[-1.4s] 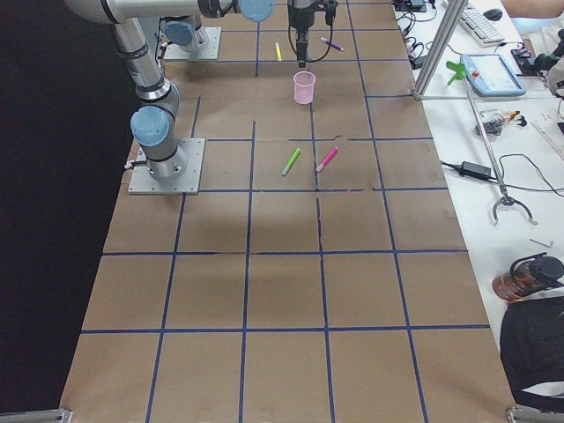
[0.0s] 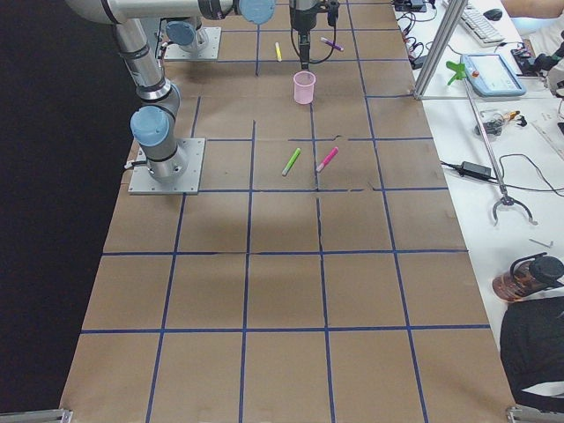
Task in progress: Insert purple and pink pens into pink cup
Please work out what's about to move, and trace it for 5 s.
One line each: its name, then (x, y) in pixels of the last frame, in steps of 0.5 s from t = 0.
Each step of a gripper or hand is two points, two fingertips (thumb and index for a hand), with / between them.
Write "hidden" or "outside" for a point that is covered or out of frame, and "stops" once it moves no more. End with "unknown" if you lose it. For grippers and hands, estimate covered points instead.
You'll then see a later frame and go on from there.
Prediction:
human hand: outside outside outside (522, 35)/(517, 34) (528, 40)/(523, 43) (532, 44)/(529, 51) (533, 46)/(530, 53) stops
robot's left gripper: outside outside/(321, 2) outside/(325, 10) (341, 9)/(330, 19) (346, 24)/(334, 32) (346, 30)/(335, 38) (344, 38)/(333, 45) (344, 40)/(333, 47) (343, 40)/(332, 46) (342, 43)/(331, 48) (337, 46)/(333, 48)
robot's right gripper: (305, 50)/(305, 69) (302, 64)/(314, 79) (303, 88)/(323, 100) (313, 117)/(333, 130) (322, 135)/(343, 146) (329, 145)/(349, 155) (325, 150)/(344, 160) (319, 152)/(337, 163) (319, 152)/(337, 164) (320, 152)/(337, 163) (322, 156)/(334, 163)

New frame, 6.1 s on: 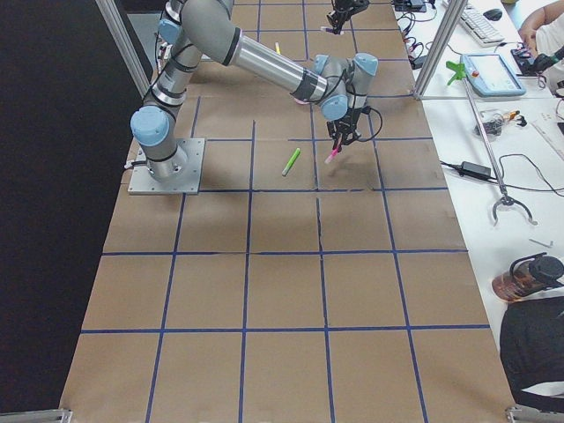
pink pen: (334, 152) (338, 121) (340, 97) (336, 90) (332, 82) (329, 78) (329, 78) (328, 78) (327, 78) (325, 78) (319, 80)
purple pen: (332, 31) hidden hidden hidden hidden (305, 63) (306, 73) (306, 79) (305, 83) (305, 87) (305, 88)
robot's left gripper: (338, 31)/(335, 32) (319, 22)/(315, 23) (311, 27)/(307, 28) (310, 38)/(306, 39) (309, 50)/(305, 51) (309, 62)/(305, 63) (311, 72)/(308, 73) (313, 73)/(306, 75) (316, 62)/(298, 67) (306, 27)/(290, 30) outside/(294, 7)
robot's right gripper: (334, 150)/(338, 152) (343, 124)/(348, 125) (336, 93)/(341, 93) (332, 77)/(337, 77) (330, 77)/(335, 77) (327, 77)/(333, 77) (327, 77)/(332, 77) (325, 77)/(330, 77) (325, 76)/(330, 76) (324, 76)/(329, 76) (317, 79)/(322, 79)

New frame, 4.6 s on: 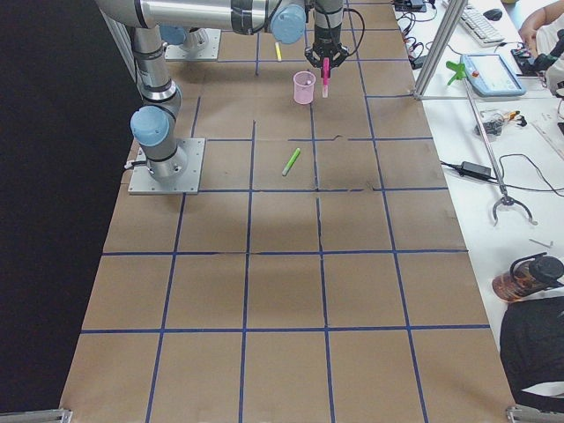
pink pen: (325, 78) (318, 81) (313, 67) (308, 53) (302, 51) (301, 53) (304, 61) (306, 72) (307, 83) stops
human hand: (534, 48)/(531, 56) (535, 47)/(532, 54) (536, 47)/(533, 54) (537, 47)/(533, 55) (536, 47)/(533, 55) (536, 47)/(532, 54) (529, 40)/(523, 44) (503, 18)/(492, 11) (497, 16)/(486, 8) stops
robot's left gripper: (305, 22)/(290, 25) outside/(295, 3) outside outside stops
robot's right gripper: (323, 77)/(328, 77) (316, 79)/(321, 79) (313, 72)/(317, 73) (307, 46)/(311, 47) (300, 45)/(304, 46) (301, 50)/(304, 51) (303, 60)/(307, 61) (304, 67)/(308, 68) (300, 60)/(316, 66) (305, 41)/(323, 52) (312, 45)/(324, 62)

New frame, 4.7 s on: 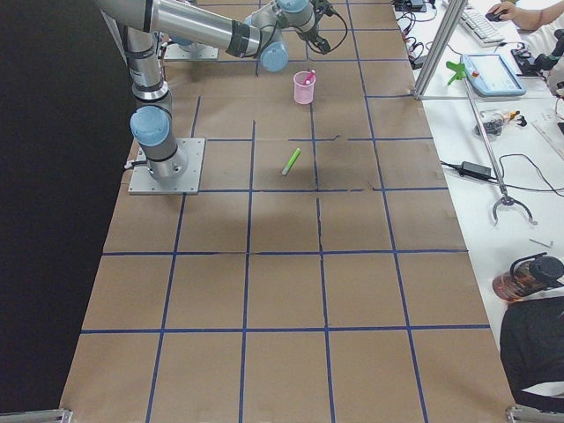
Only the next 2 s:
robot's right gripper: (308, 39)/(325, 53) (313, 49)/(321, 68) (303, 53)/(304, 71) (298, 53)/(295, 72) (297, 49)/(293, 68)

